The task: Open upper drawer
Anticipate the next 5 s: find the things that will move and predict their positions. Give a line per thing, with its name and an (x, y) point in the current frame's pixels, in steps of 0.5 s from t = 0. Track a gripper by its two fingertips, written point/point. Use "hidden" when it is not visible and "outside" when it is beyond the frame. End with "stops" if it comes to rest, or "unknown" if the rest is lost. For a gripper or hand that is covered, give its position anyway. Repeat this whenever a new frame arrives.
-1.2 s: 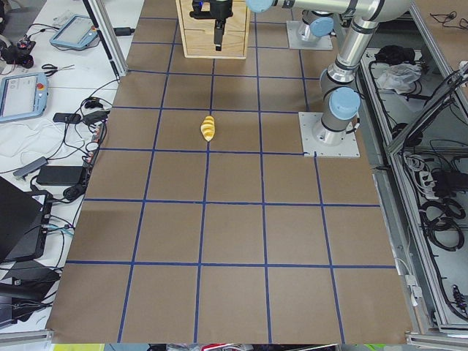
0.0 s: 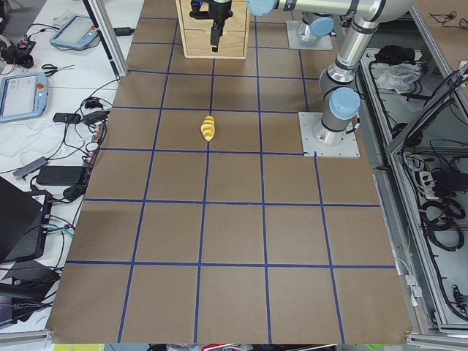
black robot gripper: (215, 51)/(214, 48) (211, 49)/(211, 46) (207, 46)/(207, 43) (203, 44)/(203, 41) (206, 38)/(206, 35) (209, 34)/(209, 31) (209, 34)/(209, 32) (208, 35)/(208, 33) (207, 37)/(207, 34) (205, 39)/(205, 36) (202, 42)/(202, 40)

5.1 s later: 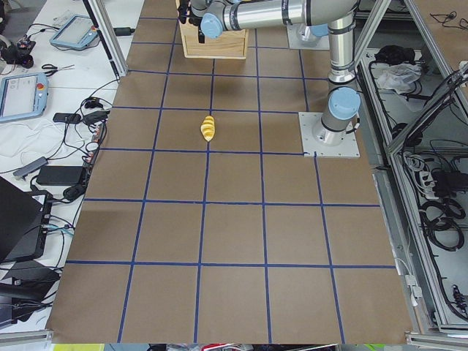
wooden drawer with black handle: (214, 17) (213, 21) (213, 24) (213, 28) (212, 31) stops
black robot gripper: (202, 42)/(202, 40) (199, 48)/(199, 46) (196, 54)/(196, 51) (194, 60)/(194, 57) (194, 63)/(194, 60) (200, 61)/(200, 58) (207, 60)/(206, 57) (212, 52)/(212, 49) (218, 42)/(218, 39) stops

